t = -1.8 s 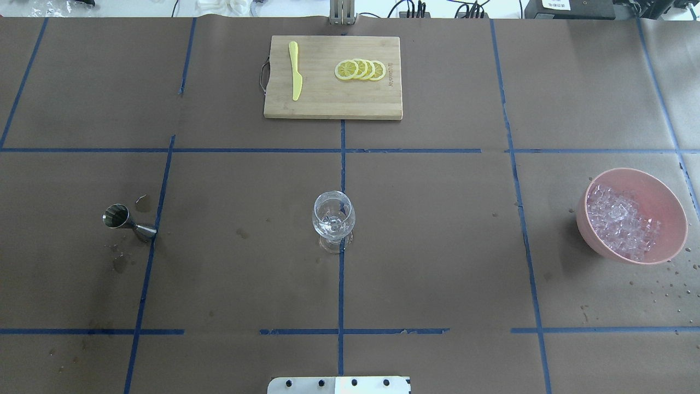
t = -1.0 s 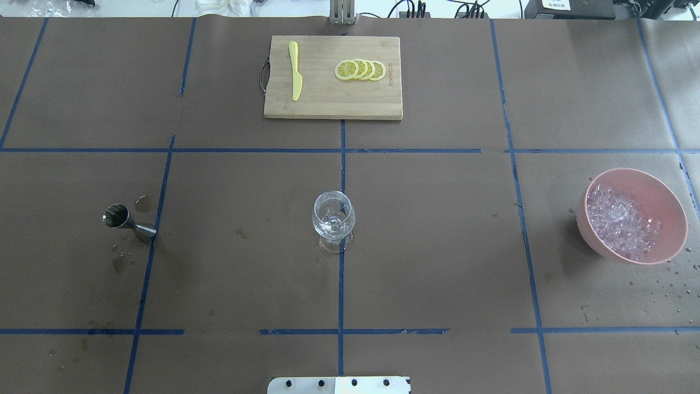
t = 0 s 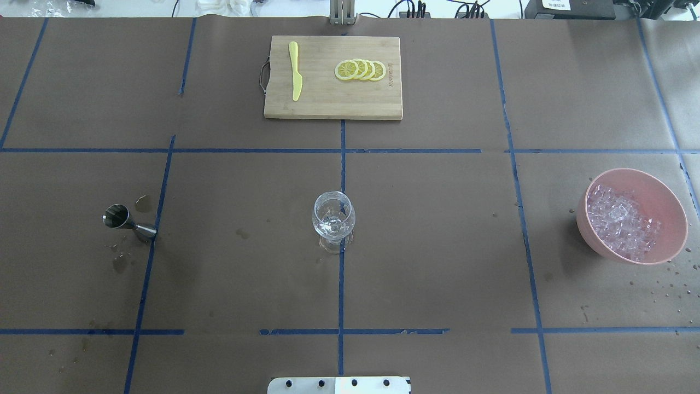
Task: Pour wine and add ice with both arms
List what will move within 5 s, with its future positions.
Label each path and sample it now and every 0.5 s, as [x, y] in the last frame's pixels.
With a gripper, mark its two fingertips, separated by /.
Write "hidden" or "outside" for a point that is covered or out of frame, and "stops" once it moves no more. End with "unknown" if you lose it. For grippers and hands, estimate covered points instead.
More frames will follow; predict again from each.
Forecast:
robot's left gripper: outside [24, 178]/[64, 184] [49, 219]/[92, 217] [63, 243]/[109, 237] [83, 255]/[129, 251] [93, 247]/[137, 242] [88, 248]/[131, 243] [116, 245]/[157, 241] [115, 240]/[156, 235] [119, 238]/[152, 235] [113, 230]/[147, 226]

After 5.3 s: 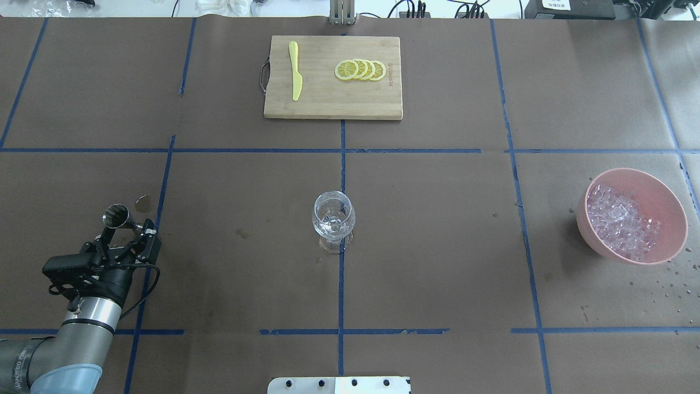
steel jigger: [128, 222] [128, 222] [128, 222] [128, 221] [129, 214] [129, 208] [125, 178] [124, 139] [142, 127] [167, 120] [193, 124]
robot's left gripper: [114, 225]/[150, 221] [118, 219]/[153, 215] [123, 218]/[153, 214] [126, 217]/[151, 214] [133, 214]/[144, 213] [135, 204]/[144, 203] [132, 173]/[142, 172] [132, 135]/[143, 135] [154, 121]/[165, 121] [171, 114]/[183, 116] [194, 115]/[207, 118]

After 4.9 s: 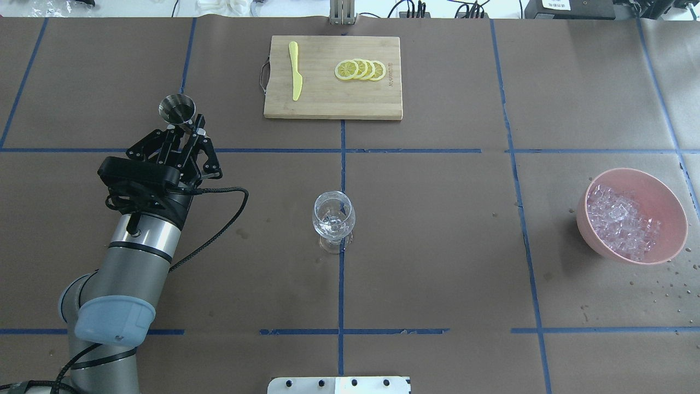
steel jigger: [184, 118] [216, 138] [248, 157] [277, 175] [291, 187] [290, 188] [289, 189] [288, 190] [285, 190] [281, 189] [278, 188]
robot's left gripper: [188, 114]/[201, 116] [215, 129]/[228, 132] [249, 153]/[261, 157] [276, 172]/[287, 177] [283, 183]/[294, 188] [275, 174]/[285, 180] [275, 172]/[283, 178] [280, 174]/[288, 181] [279, 172]/[285, 179] [273, 167]/[277, 174] [276, 168]/[278, 174]

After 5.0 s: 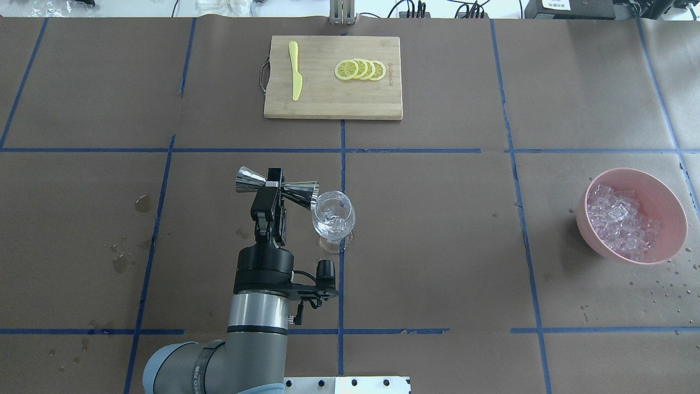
steel jigger: [278, 188] [279, 188] [268, 189] [217, 184] [166, 179] [116, 175] [93, 177] [83, 175] stops
robot's left gripper: [276, 168]/[278, 174] [280, 169]/[281, 175] [265, 170]/[268, 176] [218, 172]/[223, 178] [164, 163]/[169, 169] [111, 158]/[118, 164] [88, 160]/[96, 166] [79, 158]/[87, 164] stops
robot's right gripper: outside outside outside outside outside outside [663, 166]/outside [629, 185]/[671, 187] [611, 199]/[652, 200] [600, 211]/[636, 209] [601, 214]/[634, 213]

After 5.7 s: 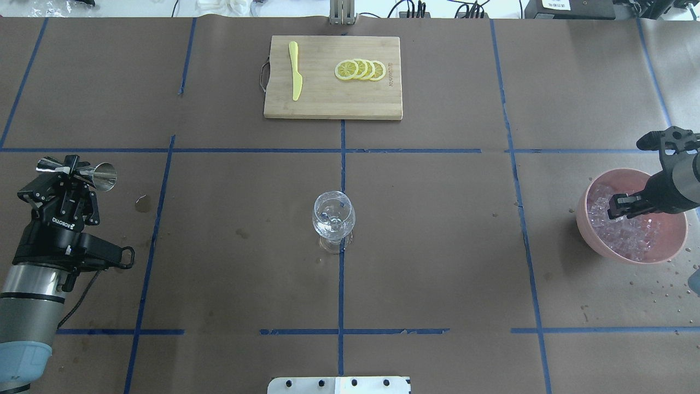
steel jigger: [79, 173] [85, 176] [92, 180] [98, 184] [104, 190] [108, 194] [111, 197] [114, 199] [116, 201] [121, 203] [126, 206]
clear ice cube: [616, 214] [615, 211] [615, 207] [615, 204] [615, 200] [615, 189] [611, 165] [606, 146] [595, 135] [583, 130] [570, 129]
robot's left gripper: [74, 156]/[83, 162] [77, 156]/[86, 162] [83, 161]/[93, 167] [98, 170]/[109, 176] [108, 180]/[119, 184] [119, 188]/[129, 191] [121, 191]/[131, 193] [125, 194]/[134, 196] [127, 196]/[136, 198] [128, 196]/[137, 198] [124, 196]/[142, 200]
robot's right gripper: [608, 215]/[623, 214] [607, 212]/[621, 210] [608, 205]/[622, 204] [609, 202]/[623, 201] [609, 198]/[624, 197] [610, 189]/[625, 188] [613, 165]/[628, 165] [595, 138]/[609, 141] [584, 126]/[598, 130] [582, 125]/[596, 128] [558, 124]/[572, 128]

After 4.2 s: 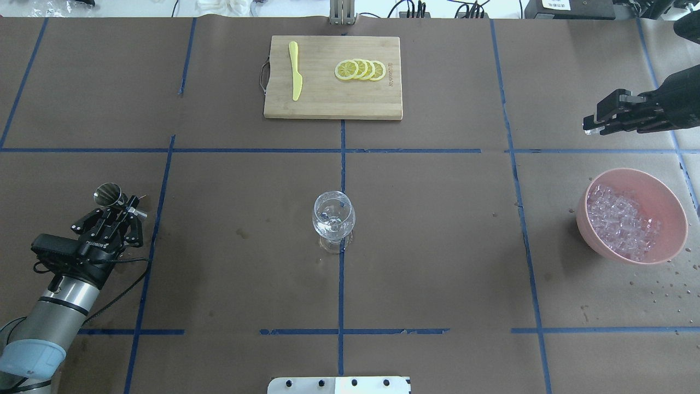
clear ice cube: [592, 131] [579, 130] [552, 131] [506, 137] [477, 143] [461, 149] [447, 159] [423, 170] [399, 182] [376, 192] [355, 200]
robot's left gripper: [127, 196]/[137, 198] [128, 196]/[138, 198] [124, 196]/[143, 200] [120, 198]/[152, 206] [115, 203]/[154, 215] [90, 212]/[129, 229] [79, 243]/[112, 261] [74, 268]/[102, 289] [67, 251]/[98, 269] [52, 213]/[88, 224] [33, 177]/[73, 187]
robot's right gripper: [583, 125]/[597, 129] [580, 124]/[594, 128] [542, 125]/[555, 129] [492, 131]/[506, 137] [466, 136]/[480, 141] [452, 143]/[467, 148] [437, 154]/[452, 158] [430, 161]/[445, 165] [396, 179]/[412, 182] [360, 189]/[377, 192] [329, 203]/[347, 205]

